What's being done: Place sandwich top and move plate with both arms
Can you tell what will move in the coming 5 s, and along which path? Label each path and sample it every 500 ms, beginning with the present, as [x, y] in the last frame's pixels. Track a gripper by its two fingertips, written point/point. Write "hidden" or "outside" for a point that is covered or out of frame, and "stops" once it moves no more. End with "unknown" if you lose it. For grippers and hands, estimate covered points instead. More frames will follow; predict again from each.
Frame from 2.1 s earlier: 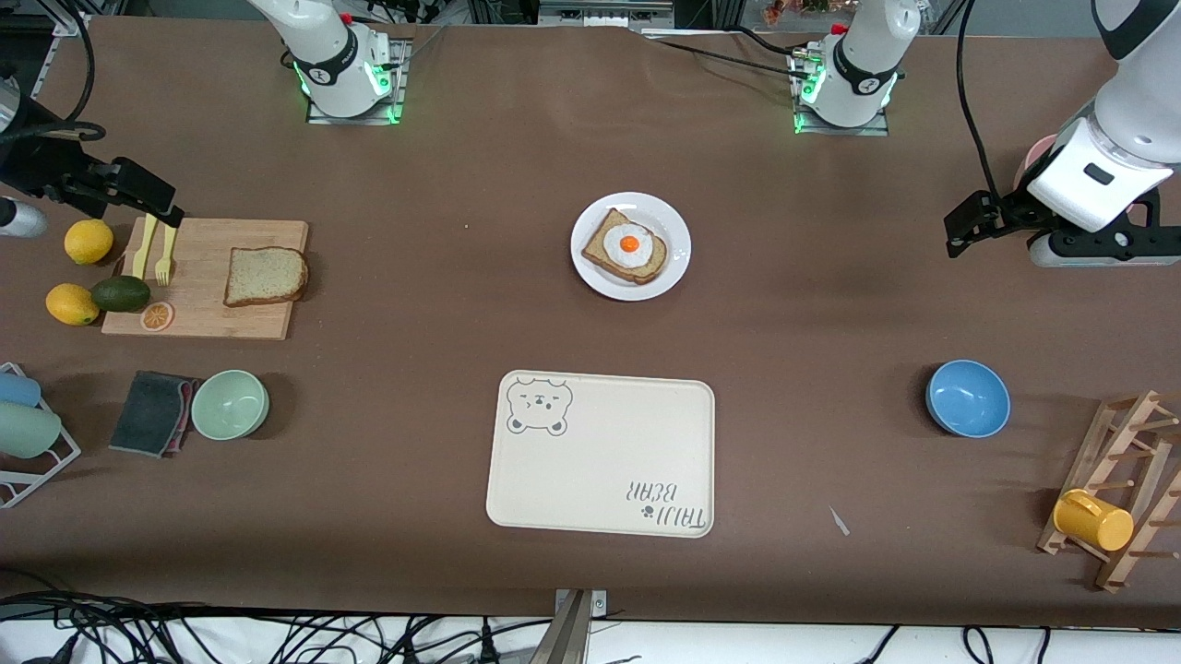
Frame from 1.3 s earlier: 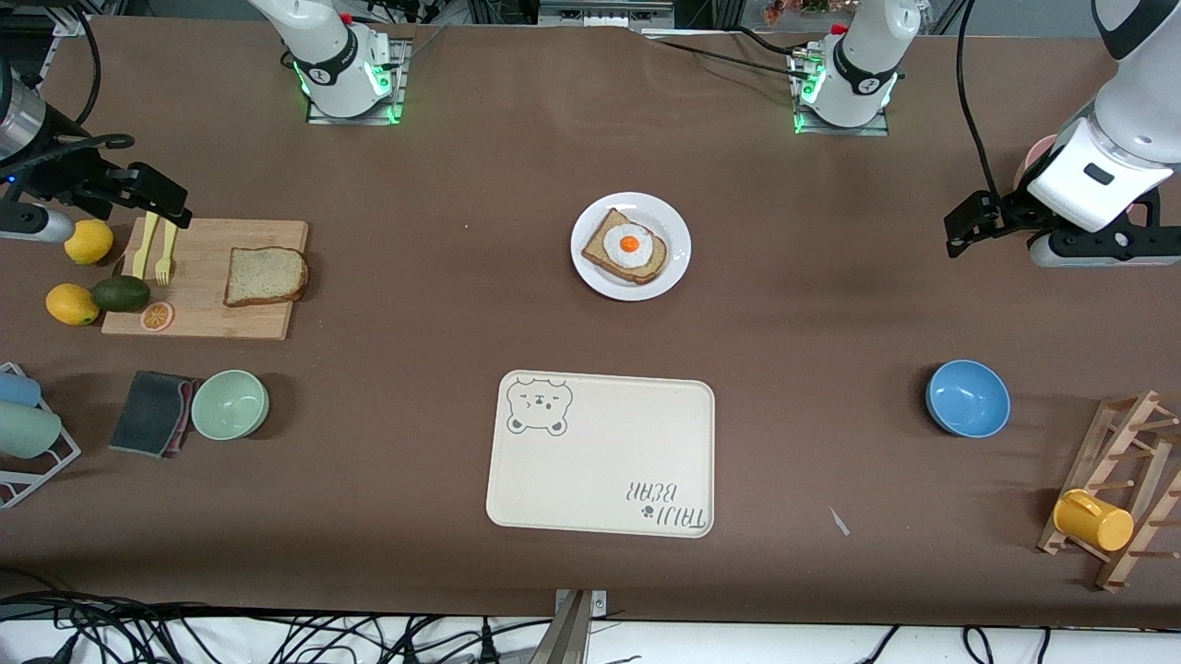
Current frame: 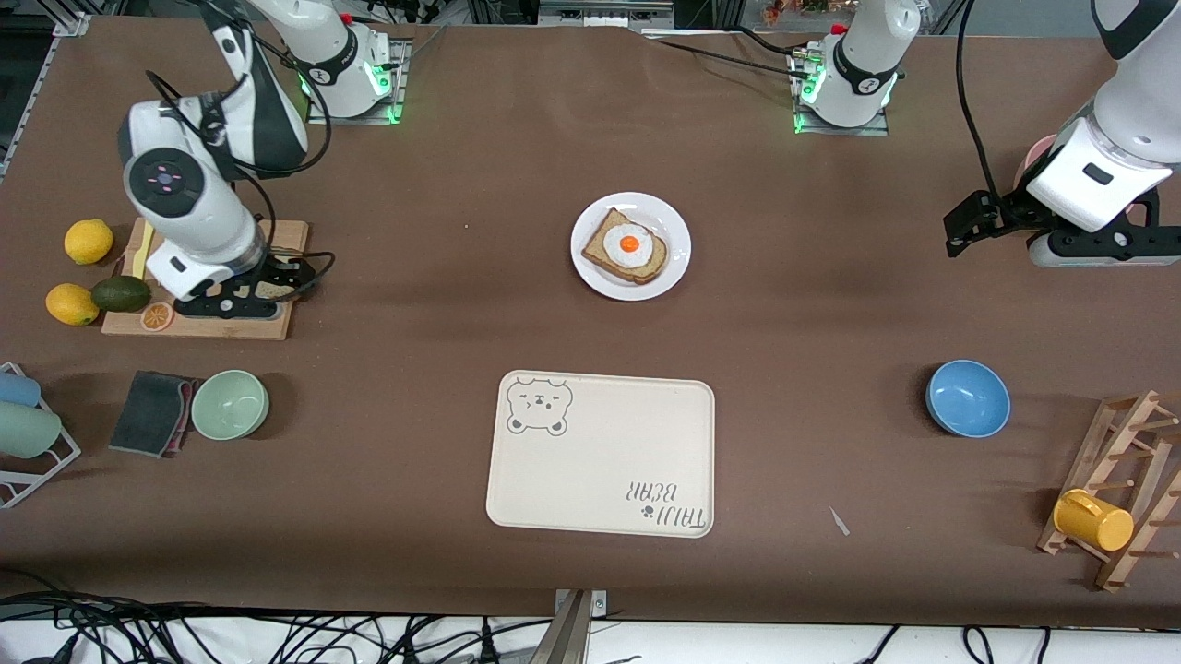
plain bread slice: [266, 277] hidden hidden hidden [266, 277] [334, 269] [410, 261] [485, 254] [557, 253] [614, 253] [610, 254]
robot's right gripper: [240, 286]/[298, 288] [262, 284]/[315, 292] [279, 287]/[321, 294] [280, 276]/[317, 283] [293, 274]/[301, 276] [297, 272]/[300, 272] [365, 268]/[368, 268] [516, 214]/[519, 214] [618, 221]/[621, 221] [642, 219]/[645, 219] [633, 231]/[635, 231]

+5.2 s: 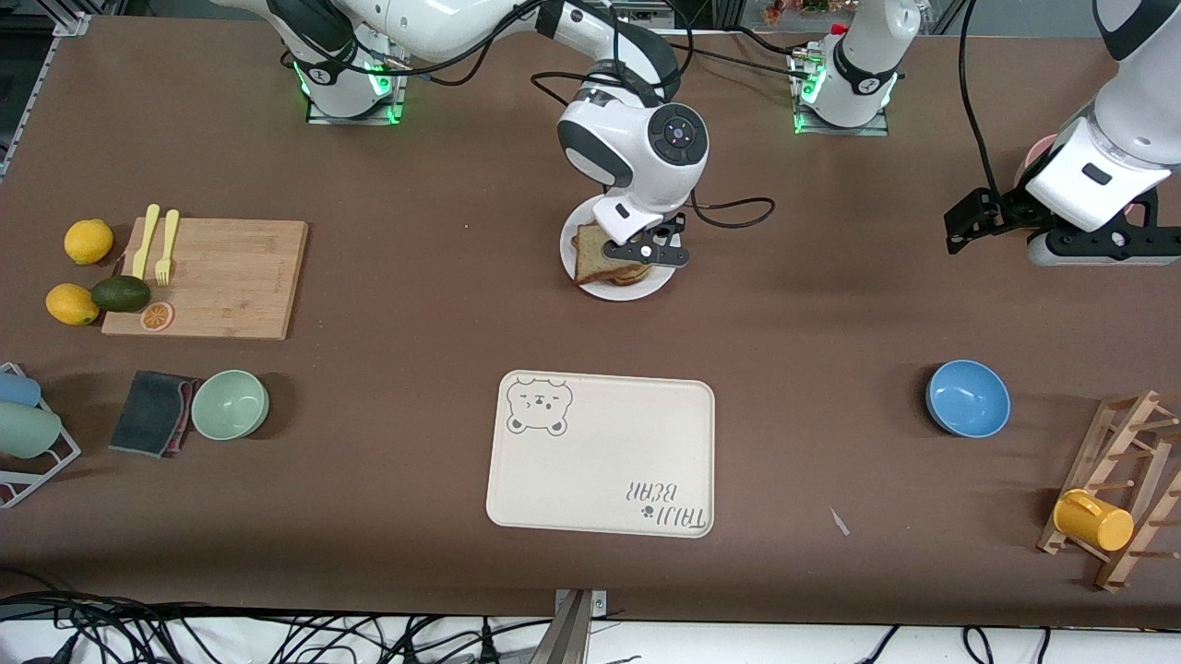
robot's left gripper: [952, 245]/[1027, 246] [954, 245]/[1028, 246] [936, 242]/[1008, 244] [864, 248]/[922, 254] [788, 280]/[833, 281] [716, 286]/[753, 292] [692, 268]/[718, 278] [684, 259]/[704, 277] [668, 251]/[686, 272] [666, 250]/[676, 266] [666, 256]/[668, 261]
robot's right gripper: [627, 232]/[641, 234] [600, 230]/[653, 237] [493, 250]/[556, 269] [347, 270]/[414, 293] [250, 298]/[317, 316] [172, 263]/[241, 275] [152, 238]/[221, 245] [154, 233]/[222, 239] [155, 232]/[223, 238] [158, 232]/[226, 238] [197, 229]/[266, 233]

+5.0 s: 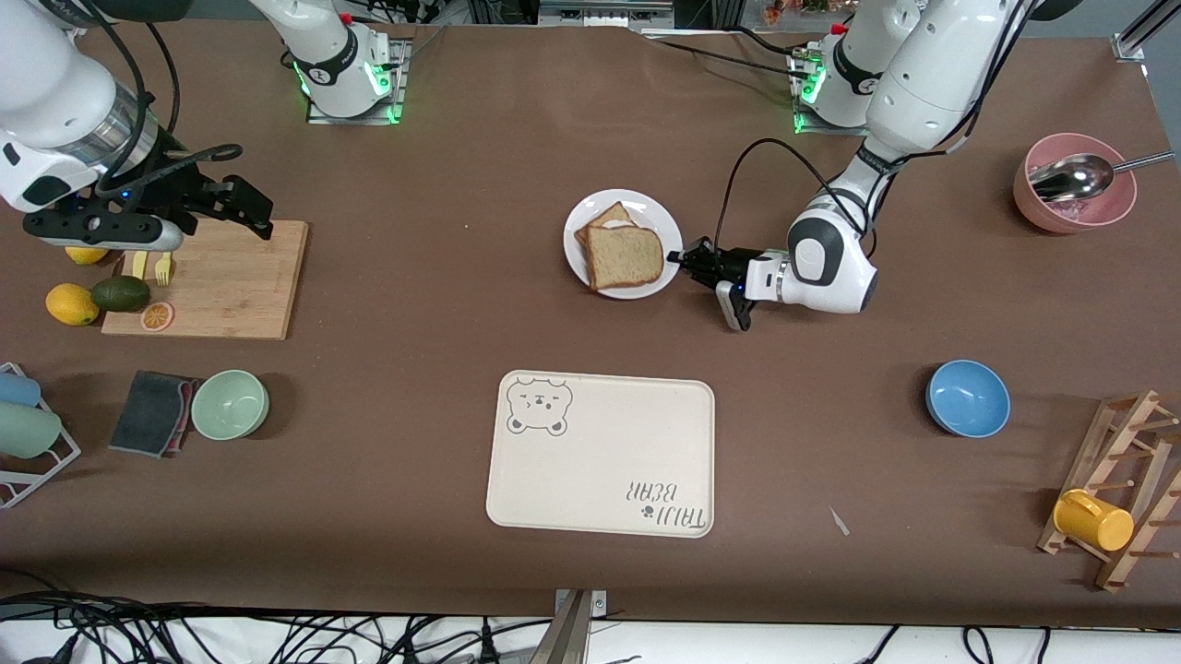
plain bread slice: [624, 256] [623, 250] [614, 284] [600, 341] [615, 425] [622, 454] stops
white round plate: [624, 243] [621, 244] [614, 274] [597, 328] [611, 407] [616, 435] stops
toast with fried egg: [618, 240] [617, 241] [607, 271] [589, 321] [599, 403] [605, 432] stops
robot's left gripper: [666, 256]/[668, 260] [666, 256]/[666, 258] [660, 281]/[661, 282] [650, 326]/[651, 327] [663, 396]/[665, 397] [669, 422]/[670, 422] [668, 423]/[669, 423] [665, 424]/[671, 426] [674, 423]/[695, 432] [702, 408]/[735, 422] [761, 385]/[810, 405]

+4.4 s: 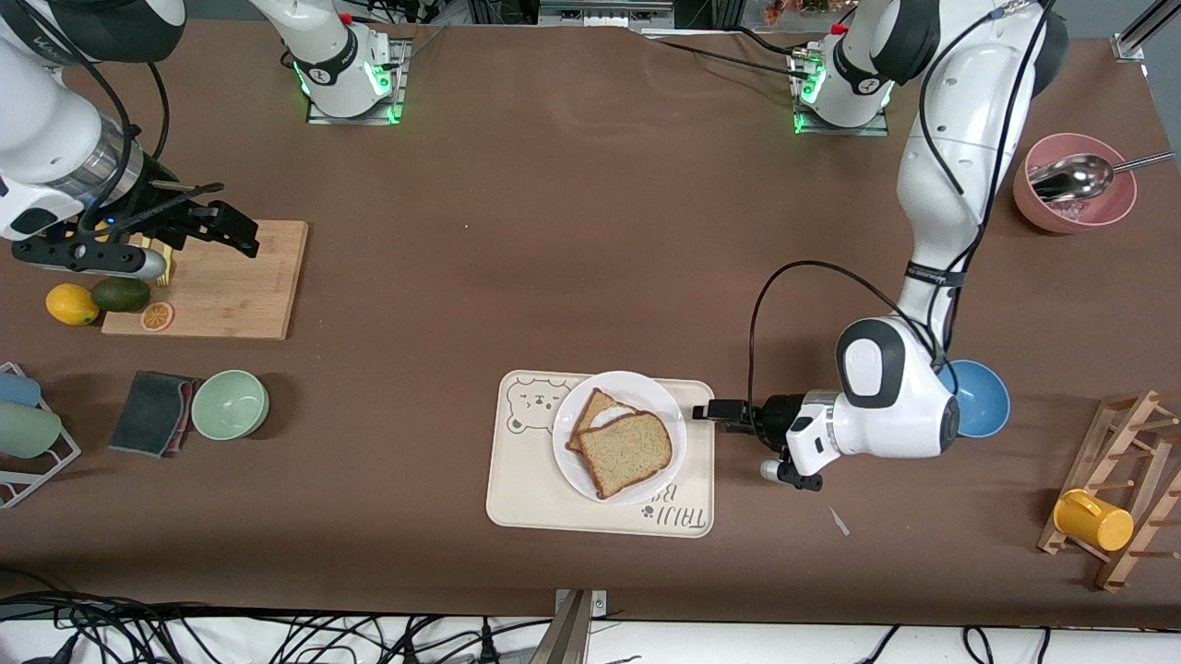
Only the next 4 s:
robot's left gripper: [693, 412]/[724, 425] [745, 390]/[790, 408] [854, 359]/[919, 382] [933, 270]/[1010, 286] [941, 270]/[1017, 282] [965, 241]/[1041, 249] [961, 240]/[1037, 248] [958, 234]/[1032, 238] [962, 232]/[1035, 235]

